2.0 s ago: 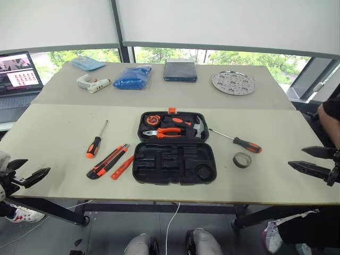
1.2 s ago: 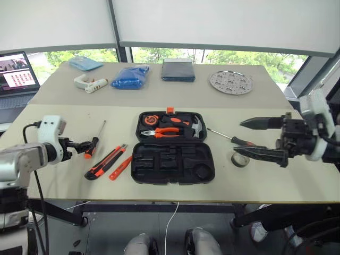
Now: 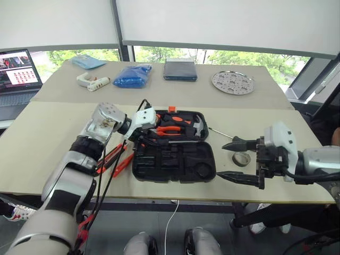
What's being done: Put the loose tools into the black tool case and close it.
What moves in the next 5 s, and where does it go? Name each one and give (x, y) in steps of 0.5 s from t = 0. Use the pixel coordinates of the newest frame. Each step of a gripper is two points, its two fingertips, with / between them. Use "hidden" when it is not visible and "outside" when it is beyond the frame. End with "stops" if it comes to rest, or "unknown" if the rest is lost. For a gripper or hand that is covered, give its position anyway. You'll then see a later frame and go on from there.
black and orange screwdriver: (238, 141) (243, 142) (242, 142) (241, 142) (241, 141) (240, 141) (244, 129) (195, 129) (183, 151) stops
orange voltage tester pen: (123, 165) (130, 163) (128, 163) (127, 163) (126, 164) (125, 165) stops
orange and black utility knife: (108, 160) (114, 157) (113, 158) (112, 158) (111, 159) (109, 159) (108, 160) (106, 161) (109, 159) stops
left gripper: (156, 139)/(159, 146) (158, 146)/(160, 156) (167, 139)/(168, 143) (165, 137)/(166, 147) (163, 134)/(164, 151) (162, 131)/(161, 156) (152, 133)/(152, 155) (141, 132)/(141, 154) (136, 136)/(136, 157) (139, 135)/(151, 157) (139, 135)/(151, 157)
right gripper: (222, 147)/(216, 174) (223, 143)/(214, 169) (221, 143)/(213, 169) (231, 141)/(221, 163) (244, 138)/(231, 156) (256, 135)/(242, 148) (255, 129)/(247, 137) (208, 130)/(206, 137) (194, 146)/(195, 157) (193, 144)/(194, 156) (187, 143)/(185, 151)

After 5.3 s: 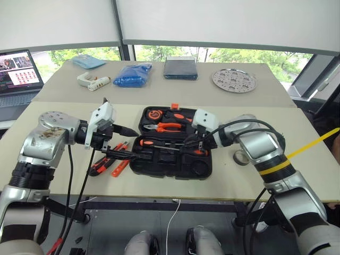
black and orange screwdriver: (181, 150) (180, 150) (180, 151) (182, 151) (183, 152) (185, 152) (186, 152) stops
orange voltage tester pen: (123, 165) (123, 165) (122, 165) (123, 165) (124, 166) (125, 164) (120, 148) (135, 143) (155, 152) (159, 152) (161, 152)
left gripper: (139, 135)/(151, 157) (138, 135)/(151, 157) (112, 145)/(125, 165) (84, 157)/(97, 172) (111, 153)/(127, 167) (119, 158)/(128, 165) (116, 146)/(122, 150) (128, 140)/(128, 146) (148, 148)/(147, 155) (155, 147)/(154, 154) (161, 142)/(160, 148)
right gripper: (183, 142)/(180, 148) (183, 145)/(180, 150) (184, 146)/(182, 159) (188, 142)/(186, 168) (189, 143)/(184, 169) (192, 144)/(187, 170) (195, 147)/(190, 174) (198, 152)/(193, 178) (199, 152)/(194, 178) (202, 151)/(195, 176) (203, 150)/(195, 175)

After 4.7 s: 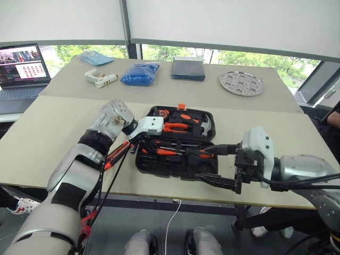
orange and black utility knife: (114, 157) (115, 156) (114, 157) (112, 158) (112, 158) (111, 159) (109, 160) (108, 160) (116, 157) (112, 158) (130, 150)
left gripper: (158, 147)/(157, 154) (163, 139)/(162, 143) (163, 145)/(162, 148) (162, 147)/(161, 150) (162, 145)/(162, 148) (156, 146)/(155, 149) (147, 142)/(146, 146) (116, 139)/(120, 147) (95, 146)/(106, 160) (103, 153)/(111, 163) (125, 147)/(129, 157)
right gripper: (203, 150)/(195, 175) (203, 150)/(195, 175) (203, 151)/(194, 176) (202, 150)/(193, 174) (203, 149)/(194, 173) (201, 149)/(193, 172) (199, 147)/(191, 171) (195, 145)/(189, 170) (187, 149)/(184, 178) (187, 152)/(183, 179) (196, 157)/(191, 184)

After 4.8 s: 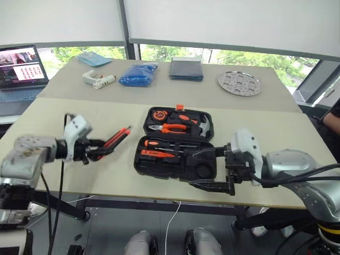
orange and black utility knife: (109, 144) (161, 160) (166, 163) (168, 165) stops
left gripper: (106, 143)/(114, 150) (154, 153)/(152, 168) (160, 155)/(156, 166) (164, 155)/(160, 172) (165, 154)/(163, 166) (163, 156)/(162, 161) (161, 157)/(159, 162) (165, 160)/(163, 164) (167, 145)/(163, 156) (167, 135)/(162, 152) (168, 136)/(163, 158)
right gripper: (192, 155)/(189, 183) (201, 160)/(195, 187) (210, 159)/(201, 184) (211, 157)/(201, 180) (211, 157)/(200, 180) (211, 158)/(200, 180) (211, 158)/(200, 180) (212, 159)/(200, 180) (240, 163)/(225, 182) (254, 163)/(241, 177) (248, 160)/(240, 167)

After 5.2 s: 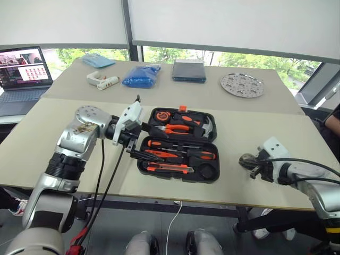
black tool case: (180, 146) (180, 146) (180, 146) (180, 148) (181, 155) (180, 159) (180, 158) (180, 160) (179, 159) (182, 143) (186, 139)
black and orange screwdriver: (172, 145) (172, 145) (172, 145) (172, 148) (172, 155) (171, 159) (172, 158) (171, 160) (170, 160) (173, 150) (176, 143)
black and orange screwdriver: (189, 153) (189, 153) (189, 153) (189, 156) (190, 163) (189, 167) (189, 166) (190, 168) (189, 168) (190, 156) (193, 150)
orange voltage tester pen: (163, 155) (163, 155) (163, 155) (162, 158) (162, 165) (160, 170) (161, 169) (161, 172) (160, 171) (163, 158) (167, 152)
orange and black utility knife: (168, 167) (168, 167) (168, 167) (168, 171) (169, 180) (168, 184) (168, 183) (168, 187) (167, 186) (170, 170) (175, 165)
roll of black tape: (248, 161) (220, 168) (207, 171) (208, 174) (211, 183) (211, 186) (210, 186) (211, 190) (210, 188) (212, 171) (214, 166)
left gripper: (168, 137)/(164, 160) (168, 140)/(162, 164) (153, 139)/(151, 156) (134, 141)/(136, 148) (140, 158)/(139, 161) (137, 166)/(135, 170) (127, 134)/(133, 141) (155, 130)/(154, 134) (148, 129)/(147, 132) (148, 116)/(147, 120) (143, 117)/(143, 121)
right gripper: (245, 159)/(239, 163) (216, 165)/(211, 174) (214, 158)/(209, 168) (226, 152)/(225, 154) (223, 165)/(223, 169) (224, 176)/(224, 180) (229, 139)/(221, 147) (208, 135)/(206, 139) (215, 134)/(213, 137) (219, 122)/(222, 127) (229, 124)/(228, 129)

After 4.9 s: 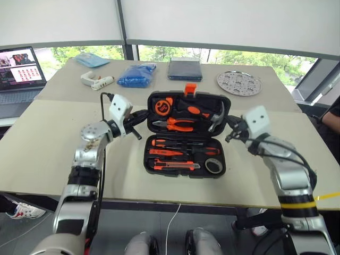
black tool case: (186, 135) (185, 151) (190, 156) (191, 160) (194, 163) stops
left gripper: (149, 112)/(148, 116) (118, 136)/(123, 142) (121, 136)/(125, 141) (142, 148)/(143, 153) (160, 143)/(160, 146) (182, 144)/(182, 147) (194, 154)/(193, 157) (195, 155)/(194, 158) (197, 154)/(196, 157) (197, 153)/(196, 156) (196, 152)/(195, 155)
right gripper: (226, 117)/(227, 121) (238, 154)/(232, 163) (232, 174)/(228, 182) (227, 169)/(225, 174) (230, 167)/(229, 169) (226, 175)/(225, 177) (217, 180)/(216, 182) (222, 174)/(221, 176) (223, 171)/(222, 173) (220, 172)/(219, 174) (228, 180)/(227, 182)

